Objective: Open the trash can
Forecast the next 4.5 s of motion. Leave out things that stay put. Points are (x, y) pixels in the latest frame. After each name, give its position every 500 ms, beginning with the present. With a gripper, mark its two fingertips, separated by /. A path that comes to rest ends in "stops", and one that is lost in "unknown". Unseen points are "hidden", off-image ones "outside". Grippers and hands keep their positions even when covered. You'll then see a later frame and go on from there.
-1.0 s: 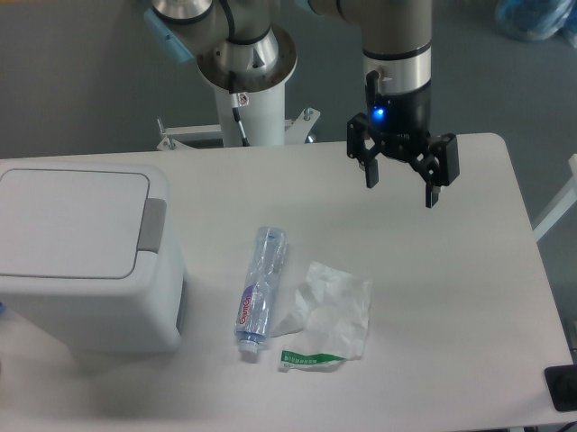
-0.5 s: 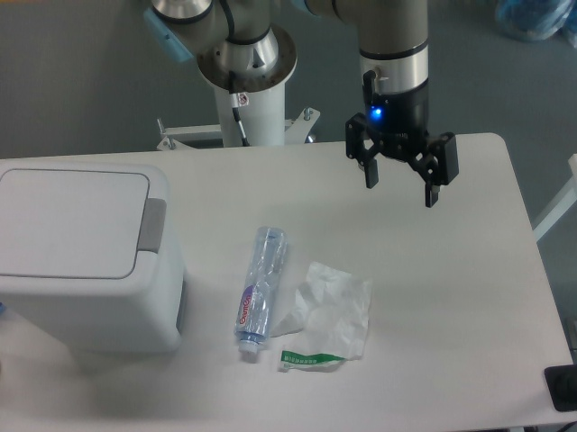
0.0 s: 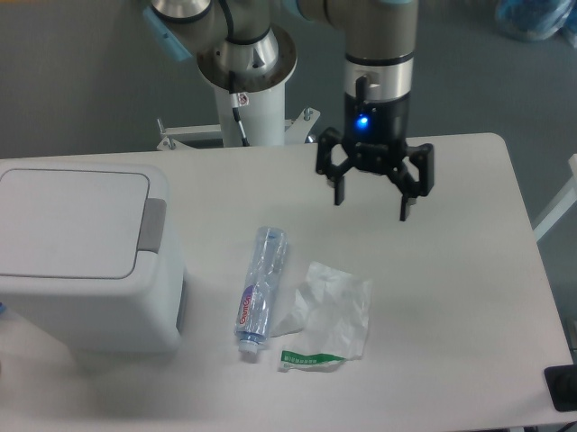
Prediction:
white trash can lid: (72, 223) (72, 223) (72, 223) (72, 223) (72, 223) (72, 223) (72, 223) (72, 223) (49, 212) (4, 189)
gripper: (408, 216)/(348, 202) (349, 221)/(281, 217) (290, 225)/(221, 220) (254, 231)/(186, 223) (236, 236)/(169, 226) (225, 238)/(158, 227) (226, 242)/(159, 231) stops

